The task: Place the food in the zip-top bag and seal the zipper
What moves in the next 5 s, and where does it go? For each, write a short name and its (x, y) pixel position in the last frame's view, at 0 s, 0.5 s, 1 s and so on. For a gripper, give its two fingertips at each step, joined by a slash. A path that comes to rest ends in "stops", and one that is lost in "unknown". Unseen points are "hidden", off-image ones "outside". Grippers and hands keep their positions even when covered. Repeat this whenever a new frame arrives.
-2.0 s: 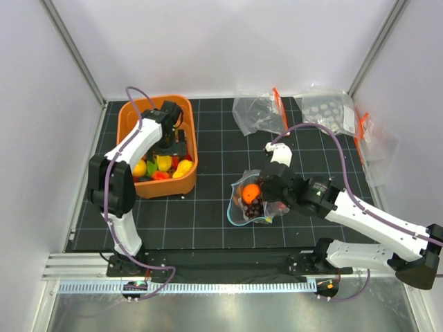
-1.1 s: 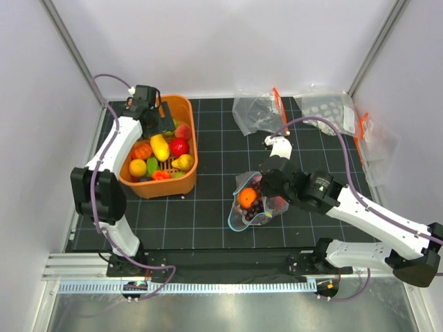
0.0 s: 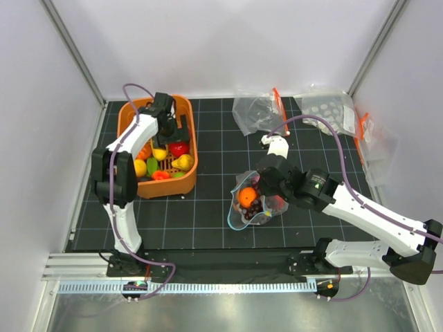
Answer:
red apple: (179, 147) (170, 137) (194, 154) (220, 181) (238, 196) (238, 195) (237, 202) (235, 201) (234, 196) (233, 190) (233, 183)
clear zip-top bag with blue zipper: (255, 200) (255, 200) (254, 199) (251, 198) (248, 197) (248, 196) (250, 196) (249, 194) (245, 191) (242, 188) (238, 184)
robot's left gripper: (167, 149)/(188, 144) (163, 140)/(178, 136) (183, 155)/(197, 152) (219, 185)/(231, 189) (230, 199)/(244, 204) (226, 184)/(248, 187) (224, 195)/(246, 201) (206, 206)/(227, 210) (225, 188)/(226, 188) (222, 178)/(222, 178) (220, 175)/(220, 175)
robot's right gripper: (261, 182)/(261, 182) (261, 182)/(262, 182) (257, 182)/(257, 182) (251, 180)/(252, 180) (250, 180)/(251, 180) (251, 180)/(251, 180) (253, 180)/(254, 180) (254, 182)/(254, 182) (244, 190)/(244, 190) (233, 212)/(252, 202) (241, 213)/(254, 204)

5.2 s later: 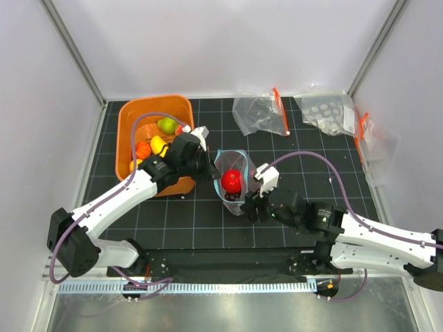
red apple: (233, 181) (231, 180) (229, 179) (225, 180) (220, 179) (221, 179) (218, 181) (213, 186) stops
clear zip-top bag with blue zipper: (237, 183) (235, 182) (233, 181) (230, 179) (228, 178) (228, 178) (227, 181) (224, 187) stops
robot's left gripper: (220, 175)/(220, 175) (217, 173)/(217, 173) (216, 174)/(216, 174) (210, 171)/(211, 171) (206, 169)/(206, 169) (207, 170)/(207, 170) (205, 169)/(206, 169) (203, 168)/(205, 167) (191, 177)/(197, 177) (187, 183)/(192, 183) (186, 187)/(191, 187)
robot's right gripper: (241, 206)/(254, 198) (242, 207)/(250, 200) (244, 204)/(245, 202) (245, 201)/(250, 198) (243, 217)/(258, 204) (228, 215)/(237, 202) (231, 207)/(231, 206) (229, 214)/(235, 205) (220, 226)/(226, 213) (213, 226)/(218, 213) (207, 216)/(212, 207)

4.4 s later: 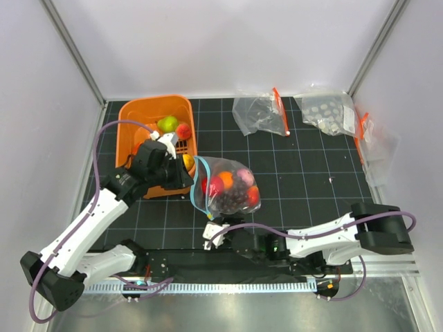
red apple: (213, 186) (213, 185) (213, 185) (214, 190) (218, 192) (223, 192) (224, 194) (224, 197) (225, 200) stops
clear zip-top bag with blue zipper: (225, 186) (225, 185) (224, 185) (224, 186) (227, 188) (229, 189) (231, 191) (234, 194) (237, 199) (239, 203) (239, 202)
robot's left gripper: (187, 182)/(193, 181) (186, 186)/(191, 186) (188, 192)/(193, 192) (189, 193)/(195, 193) (181, 190)/(200, 192) (189, 183)/(206, 191) (216, 169)/(224, 191) (228, 163)/(230, 189) (239, 167)/(238, 189) (244, 183)/(242, 198) (245, 196)/(243, 207)
robot's right gripper: (215, 226)/(220, 213) (208, 217)/(213, 207) (208, 208)/(208, 208) (218, 207)/(218, 207) (227, 207)/(227, 207) (237, 206)/(238, 206) (242, 199)/(242, 199) (240, 201)/(240, 201) (242, 204)/(243, 204) stops

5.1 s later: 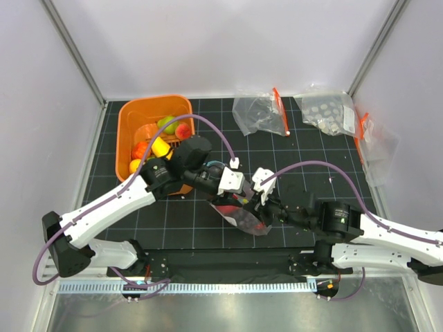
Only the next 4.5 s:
red apple: (226, 203) (229, 204) (244, 203) (276, 192) (286, 188) (253, 174) (218, 158) (208, 163) stops
clear zip-top bag with blue zipper: (239, 202) (241, 204) (256, 210) (285, 201) (295, 196) (257, 183) (217, 169) (208, 172) stops
robot's left gripper: (245, 198)/(243, 207) (245, 202)/(245, 203) (251, 192)/(251, 193) (248, 186)/(248, 187) (247, 180)/(247, 180) (216, 147)/(217, 148) (202, 129)/(203, 130) (183, 114)/(205, 126) (164, 153)/(189, 158) (159, 177)/(183, 182)
robot's right gripper: (244, 205)/(244, 205) (245, 204)/(245, 204) (274, 194)/(274, 194) (319, 177)/(319, 177) (329, 175)/(329, 175) (273, 181)/(273, 181) (208, 188)/(208, 188) (197, 194)/(215, 177) (241, 188)/(266, 178) (264, 193)/(292, 189)

